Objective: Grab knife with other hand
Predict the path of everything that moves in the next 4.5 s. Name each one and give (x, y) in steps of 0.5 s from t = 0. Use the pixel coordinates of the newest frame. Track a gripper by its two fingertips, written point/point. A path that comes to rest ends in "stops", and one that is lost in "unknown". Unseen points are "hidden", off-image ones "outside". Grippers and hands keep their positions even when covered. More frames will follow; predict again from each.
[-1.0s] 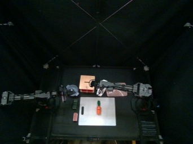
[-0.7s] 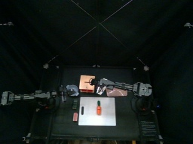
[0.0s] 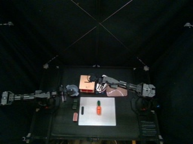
red plastic knife: (100, 87) (100, 89) (98, 93) (97, 99) (98, 101) (100, 99) stops
robot's left gripper: (75, 92)/(75, 93) (75, 92)/(75, 93) (75, 88)/(76, 95) (77, 92)/(77, 99) (80, 95)/(80, 102) (85, 96)/(84, 103) (90, 97)/(90, 104) (92, 97)/(92, 103) (92, 97)/(92, 103) (92, 98)/(92, 101)
robot's right gripper: (100, 87)/(101, 87) (101, 89)/(101, 88) (102, 95)/(102, 94) (101, 101)/(102, 101) (103, 100)/(103, 99) (106, 100)/(106, 99) stops

